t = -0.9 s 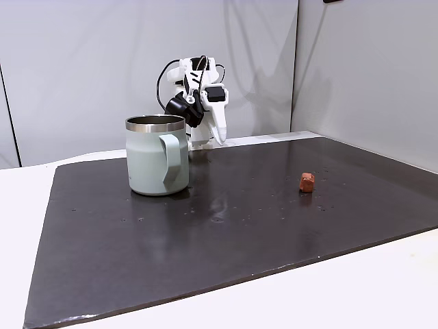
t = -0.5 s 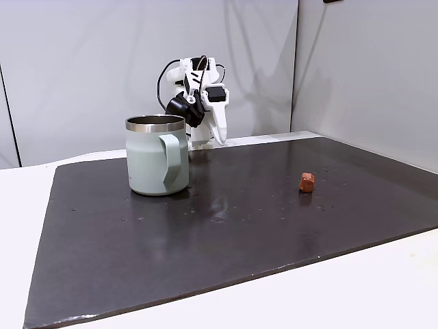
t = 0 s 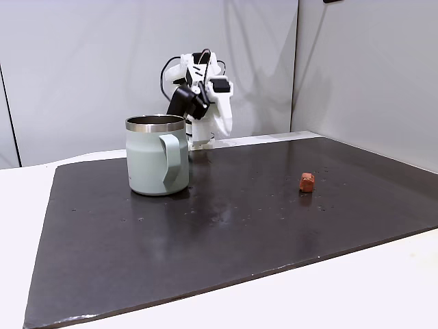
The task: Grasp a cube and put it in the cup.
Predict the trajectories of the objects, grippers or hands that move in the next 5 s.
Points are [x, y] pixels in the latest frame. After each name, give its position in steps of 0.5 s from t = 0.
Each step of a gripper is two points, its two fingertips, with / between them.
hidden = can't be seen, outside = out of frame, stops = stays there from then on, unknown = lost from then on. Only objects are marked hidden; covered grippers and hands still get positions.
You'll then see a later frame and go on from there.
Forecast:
small red-brown cube: [307, 182] [307, 182] [307, 182] [307, 182] [307, 182] [307, 182] [307, 182] [307, 182] [298, 181] [294, 173] [266, 94]
gripper: [226, 138]/[226, 138] [242, 114]/[242, 114] [263, 123]/[263, 123] [277, 144]/[277, 144] [284, 167]/[285, 167] [294, 162]/[294, 162] [297, 172]/[323, 171] [299, 187]/[327, 189] [296, 192]/[310, 193] [295, 184]/[299, 184] [265, 106]/[268, 104]

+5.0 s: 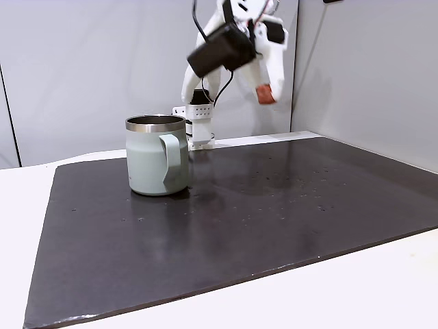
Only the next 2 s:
small red-brown cube: [266, 94] [218, 69] [177, 80] [152, 86] hidden
gripper: [265, 106]/[268, 104] [215, 80]/[218, 78] [148, 89]/[150, 88] [147, 98]/[151, 96] [142, 103]/[148, 102]

